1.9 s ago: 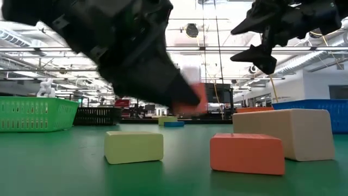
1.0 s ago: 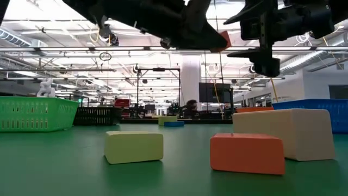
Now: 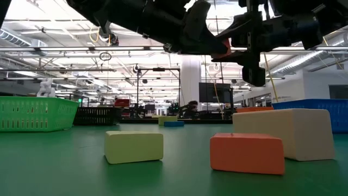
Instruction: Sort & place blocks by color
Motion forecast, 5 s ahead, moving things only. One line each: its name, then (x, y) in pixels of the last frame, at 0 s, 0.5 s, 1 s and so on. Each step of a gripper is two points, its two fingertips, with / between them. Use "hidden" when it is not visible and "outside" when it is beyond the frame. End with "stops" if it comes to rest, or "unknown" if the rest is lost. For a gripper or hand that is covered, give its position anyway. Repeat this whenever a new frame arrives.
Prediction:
small red block: (220, 48) (223, 60) (240, 81) (259, 65) (307, 84) hidden hidden hidden hidden hidden hidden
flat blue block: (174, 124) (174, 124) (174, 124) (174, 124) (174, 124) (174, 124) (174, 124) (174, 124) (174, 124) (176, 119) (192, 96)
robot's left gripper: (218, 53)/(225, 52) (213, 58)/(232, 48) (211, 61)/(230, 51) (209, 66)/(228, 54) (195, 85)/(212, 79) (179, 99)/(193, 100) (162, 114)/(175, 113) (165, 116)/(176, 115) (165, 126)/(176, 125) (167, 129)/(172, 130) (187, 105)/(192, 103)
robot's right gripper: (211, 56)/(212, 67) (214, 73)/(216, 82) (230, 91)/(233, 96) (253, 73)/(254, 82) (301, 99)/(304, 106) (298, 94)/(303, 111) (270, 68)/(272, 89) (262, 56)/(262, 78) (261, 53)/(259, 76) (257, 54)/(256, 75) (241, 65)/(247, 84)

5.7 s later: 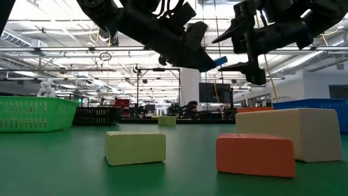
flat blue block: (214, 64) (215, 63) (216, 72) (235, 84) (254, 97) hidden hidden hidden hidden hidden hidden
robot's left gripper: (208, 67)/(214, 66) (208, 66)/(214, 65) (207, 60)/(220, 55) (190, 75)/(204, 75) (169, 95)/(182, 96) (161, 108)/(175, 104) (169, 107)/(182, 99) (173, 105)/(186, 94) (162, 105)/(176, 96) (164, 114)/(177, 106) (165, 125)/(176, 117)
robot's right gripper: (212, 57)/(217, 80) (212, 71)/(213, 75) (216, 81)/(217, 83) (242, 96)/(243, 97) (259, 103)/(260, 104) (254, 101)/(264, 104) stops

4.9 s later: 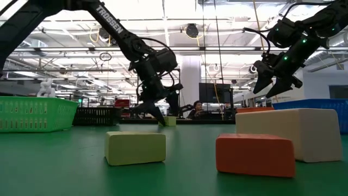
light green block: (167, 121) (166, 120) (165, 115) (141, 107) (101, 100) hidden hidden hidden hidden hidden hidden
robot's left gripper: (164, 125)/(176, 117) (163, 125)/(168, 121) (170, 119)/(172, 118) (134, 93)/(137, 92) (93, 96)/(97, 96) (87, 99)/(103, 98) (102, 88)/(124, 83) (126, 78)/(140, 74) (149, 58)/(155, 53) outside (146, 44)/(135, 1)

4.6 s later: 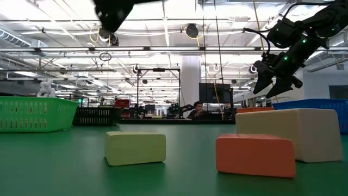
light green block: (135, 148) (135, 148) (135, 148) (141, 149) (163, 104) (129, 77) (102, 61) (101, 83) (95, 98) hidden hidden
robot's left gripper: outside (146, 43)/outside (152, 100)/(121, 81) (153, 153)/(148, 162) (168, 106)/(172, 100) (124, 53)/(127, 47) (102, 67)/(109, 68) (101, 82)/(108, 84) (95, 103)/(102, 104) (110, 96)/(121, 95) (150, 60)/(156, 48)

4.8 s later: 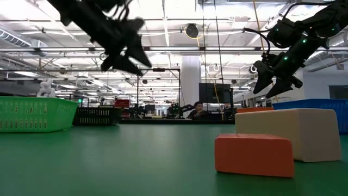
robot's left gripper: (144, 75)/(152, 67) (153, 45)/(157, 29) (152, 45)/(157, 29) (152, 45)/(157, 30) (151, 51)/(156, 38) (151, 51)/(156, 39) (150, 52)/(156, 40) (147, 55)/(153, 42) (146, 57)/(151, 45) (140, 58)/(144, 47) (138, 56)/(141, 44)
robot's right gripper: (252, 100)/(263, 103) (252, 100)/(263, 103) (241, 85)/(251, 92) (231, 69)/(237, 82) (224, 22)/(222, 44) (228, 6)/(222, 31) outside/(229, 5) (271, 39)/(270, 63) outside outside outside

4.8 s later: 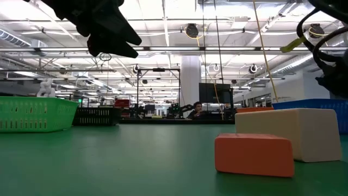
red arch block: hidden hidden hidden (282, 33) (285, 59) (304, 83) (321, 90) hidden hidden hidden hidden
robot's left gripper: (138, 56)/(141, 44) (138, 56)/(141, 44) (138, 57)/(141, 44) (138, 57)/(141, 45) (138, 57)/(142, 45) (142, 61)/(148, 51) (144, 66)/(151, 57) stops
robot's right gripper: outside outside outside (278, 45)/(276, 56) (260, 66)/(261, 72) (294, 93)/(293, 95) (310, 96)/(305, 100) (337, 79)/(331, 95) outside outside outside

